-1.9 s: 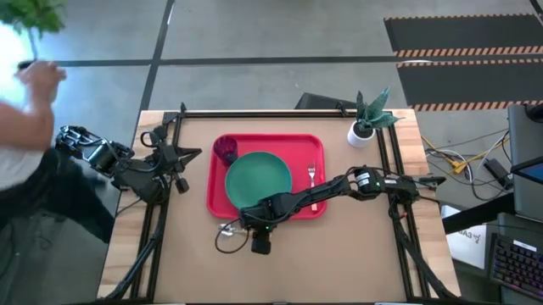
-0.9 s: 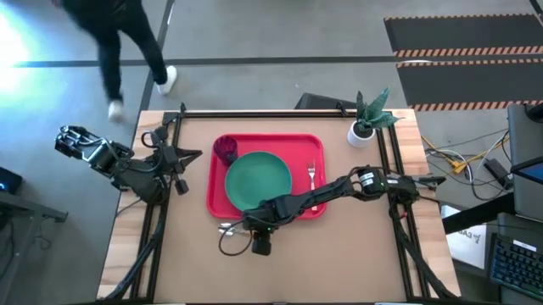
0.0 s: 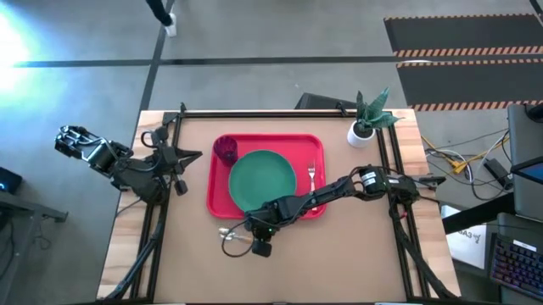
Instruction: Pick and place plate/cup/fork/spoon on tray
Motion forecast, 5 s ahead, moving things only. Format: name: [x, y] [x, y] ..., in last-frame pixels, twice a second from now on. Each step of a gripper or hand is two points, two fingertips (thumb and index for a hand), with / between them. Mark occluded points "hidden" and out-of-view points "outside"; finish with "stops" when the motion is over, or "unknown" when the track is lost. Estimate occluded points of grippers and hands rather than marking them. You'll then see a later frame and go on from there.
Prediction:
robot's left gripper: [201, 153]/[201, 153] [201, 152]/[201, 152] [201, 152]/[201, 152] [201, 152]/[201, 152] [201, 153]/[201, 153] [203, 155]/[203, 155] [203, 155]/[203, 155] [202, 155]/[202, 155] [205, 166]/[205, 166] [210, 196]/[210, 196] [206, 226]/[206, 226]
robot's right gripper: [265, 239]/[265, 239] [262, 239]/[262, 239] [261, 235]/[261, 233] [258, 238]/[258, 235] [255, 247]/[257, 239] [258, 248]/[261, 240] [262, 247]/[264, 240] [265, 244]/[265, 244] [262, 243]/[262, 243] [251, 204]/[251, 204] [261, 188]/[261, 188]

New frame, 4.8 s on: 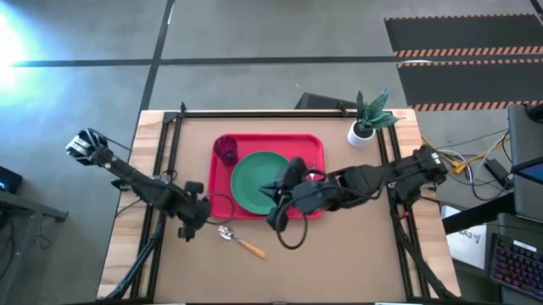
spoon with wooden handle: [242, 241] [248, 244] [254, 247] [262, 248] stops
robot's left gripper: [203, 214]/[203, 214] [211, 229]/[211, 229] [233, 234]/[233, 234] [246, 231]/[246, 231] [237, 221]/[237, 221] [210, 183]/[210, 183] [197, 176]/[197, 176] stops
robot's right gripper: [261, 188]/[261, 188] [262, 188]/[262, 188] [268, 194]/[268, 194] [270, 196]/[270, 196] [275, 213]/[275, 213] [260, 227]/[260, 227] [261, 260]/[261, 260] [270, 263]/[277, 259] [264, 264]/[272, 259] [265, 268]/[273, 264] [270, 264]/[277, 259]

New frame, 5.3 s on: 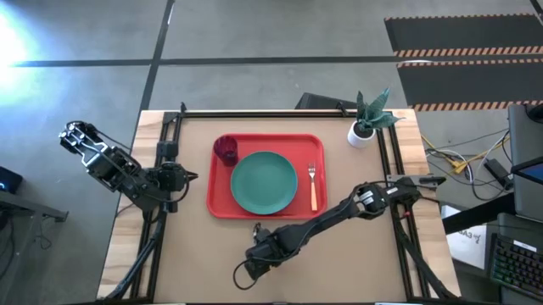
human hand: outside outside outside outside outside outside outside [125, 102]/[135, 103] [93, 178]/[107, 176] outside outside
robot's left gripper: [198, 176]/[198, 176] [198, 176]/[198, 176] [196, 190]/[196, 190] [222, 223]/[222, 223] [237, 238]/[237, 238] [246, 250]/[246, 250] [248, 252]/[248, 252] [253, 256]/[253, 256] [250, 252]/[250, 252] [254, 254]/[254, 254] [258, 246]/[258, 246]
robot's right gripper: [263, 266]/[270, 262] [262, 265]/[269, 260] [243, 254]/[247, 250] [260, 211]/[260, 211] [274, 174]/[274, 174] [276, 171]/[276, 171] [281, 164]/[281, 164] [281, 164]/[282, 164] stops

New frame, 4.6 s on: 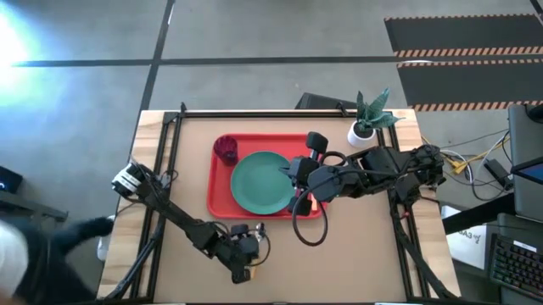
spoon with wooden handle: [256, 252] [260, 250] [265, 249] [269, 248] stops
robot's left gripper: [256, 258]/[256, 258] [258, 244]/[258, 244] [245, 245]/[245, 245] [261, 247]/[261, 247] [261, 230]/[261, 230] [245, 193]/[245, 193] [223, 168]/[223, 168] [216, 164]/[216, 164] stops
robot's right gripper: [281, 168]/[281, 168] [281, 168]/[281, 168] [281, 169]/[281, 169] [281, 169]/[281, 169] [286, 179]/[286, 179] [276, 185]/[276, 185] [285, 221]/[288, 213] [279, 244]/[285, 236] [271, 253]/[277, 245] [270, 253]/[276, 245] [266, 254]/[273, 246]

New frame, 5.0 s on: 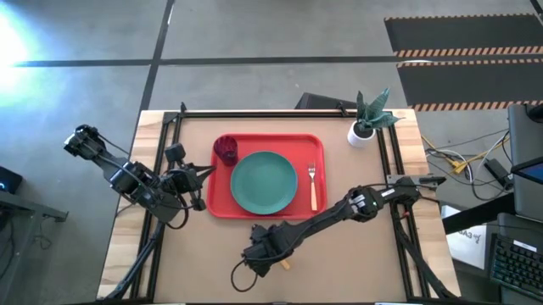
spoon with wooden handle: [271, 247] [270, 247] [268, 245] [264, 233] [282, 199] [295, 184] [309, 170] [308, 182] [303, 189] stops
robot's right gripper: [266, 254]/[273, 246] [267, 253]/[272, 247] [273, 250]/[274, 249] [254, 238]/[255, 237] [279, 199]/[280, 199] [281, 183]/[283, 182] [308, 162]/[309, 162] [307, 186]/[308, 186] [301, 191]/[302, 191] stops

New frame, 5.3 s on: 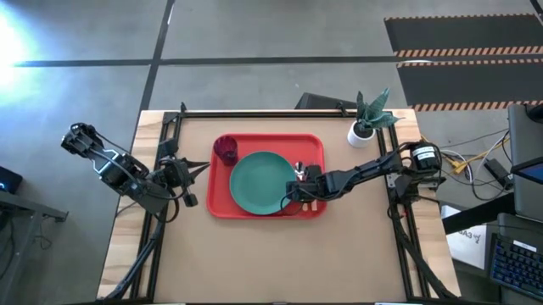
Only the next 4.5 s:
robot's right gripper: [300, 187]/[302, 187] [299, 185]/[301, 185] [303, 174]/[306, 174] [300, 201]/[300, 201] [296, 206]/[296, 206] [295, 200]/[295, 200] [295, 199]/[295, 199] [295, 203]/[295, 203] [291, 202]/[291, 202] [276, 146]/[276, 146]

